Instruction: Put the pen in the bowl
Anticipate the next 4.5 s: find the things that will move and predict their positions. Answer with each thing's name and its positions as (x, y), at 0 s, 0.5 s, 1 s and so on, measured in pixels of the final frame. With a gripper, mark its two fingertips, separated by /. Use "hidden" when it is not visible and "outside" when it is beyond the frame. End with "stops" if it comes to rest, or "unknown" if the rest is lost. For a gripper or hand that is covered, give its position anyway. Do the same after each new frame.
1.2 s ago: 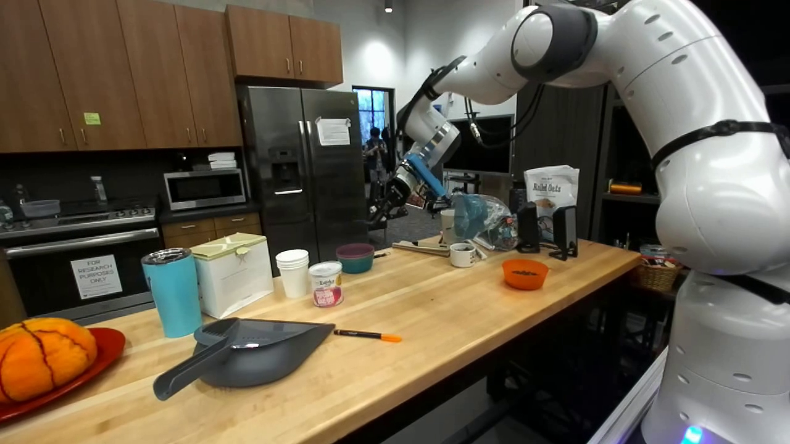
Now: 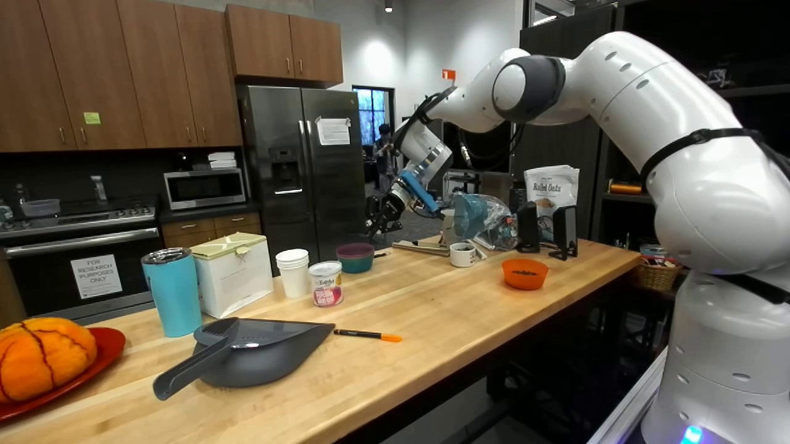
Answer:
dark pen: (372, 232) (370, 237) (369, 241) (367, 243) (364, 245) (362, 248) stops
gripper: (367, 237)/(364, 234) (368, 242)/(364, 238) (367, 244)/(364, 241) (367, 244)/(363, 241) (366, 245)/(363, 242) (370, 249)/(361, 241) (377, 252)/(357, 233) (368, 245)/(346, 226) (361, 220)/(333, 205) (380, 222)/(347, 219)

